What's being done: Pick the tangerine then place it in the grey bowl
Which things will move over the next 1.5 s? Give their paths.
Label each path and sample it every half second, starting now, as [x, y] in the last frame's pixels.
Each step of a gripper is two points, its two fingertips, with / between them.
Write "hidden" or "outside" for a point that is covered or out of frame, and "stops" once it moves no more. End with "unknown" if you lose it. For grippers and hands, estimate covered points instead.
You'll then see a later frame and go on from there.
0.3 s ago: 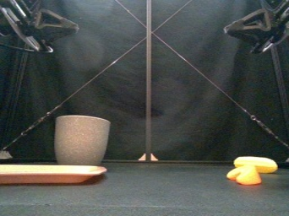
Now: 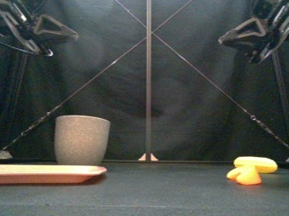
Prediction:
left gripper: [78, 37]/[73, 40] [77, 39]/[73, 41] [77, 41]/[72, 43] [76, 43]/[72, 44]
right gripper: [219, 41]/[224, 44] [206, 78]/[211, 80] [215, 104]/[230, 116] [225, 131]/[249, 152]

